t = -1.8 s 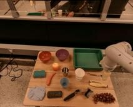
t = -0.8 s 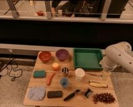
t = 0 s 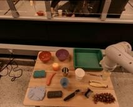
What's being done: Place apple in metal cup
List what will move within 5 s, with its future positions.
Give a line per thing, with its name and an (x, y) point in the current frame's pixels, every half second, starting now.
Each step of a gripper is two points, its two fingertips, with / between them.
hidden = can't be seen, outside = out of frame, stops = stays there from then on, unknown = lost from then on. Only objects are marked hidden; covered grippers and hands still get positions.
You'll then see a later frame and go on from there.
robot's right gripper: (104, 78)/(100, 63) (104, 78)/(100, 63) (104, 78)/(100, 63) (104, 78)/(100, 63) (103, 80)/(99, 64) (92, 85)/(88, 70) (85, 83)/(81, 69) (79, 83)/(75, 69) (79, 83)/(75, 69) (73, 83)/(70, 69) (65, 79)/(62, 66)

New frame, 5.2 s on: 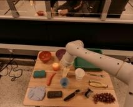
robot's right gripper: (63, 77)/(60, 64) (63, 74)/(59, 62) (62, 73)/(59, 61) (58, 72)/(56, 60) (57, 72)/(55, 60) (55, 72)/(52, 61) (55, 71)/(52, 60) (56, 71)/(54, 61) (57, 72)/(54, 62) (56, 71)/(54, 65) (55, 69)/(54, 68)

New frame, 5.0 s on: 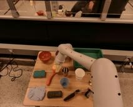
red-yellow apple: (56, 68) (55, 66) (57, 63) (59, 62) (60, 63) (62, 63) (64, 65) (65, 66) (64, 68) stops
robot's right gripper: (55, 69)/(54, 68) (54, 66)/(54, 65) (56, 63)/(56, 62) (58, 61)/(57, 60) (59, 63)/(59, 61) (61, 63)/(61, 62) (64, 64)/(64, 62) (64, 66)/(64, 65) (64, 68)/(63, 66) (63, 68)/(62, 67) (64, 72)/(62, 63)

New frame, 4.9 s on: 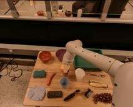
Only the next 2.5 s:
robot's right gripper: (64, 71)/(62, 64) (65, 73)/(61, 62) (65, 73)/(61, 62) (65, 73)/(61, 62) (64, 72)/(61, 61) (63, 69)/(60, 56)

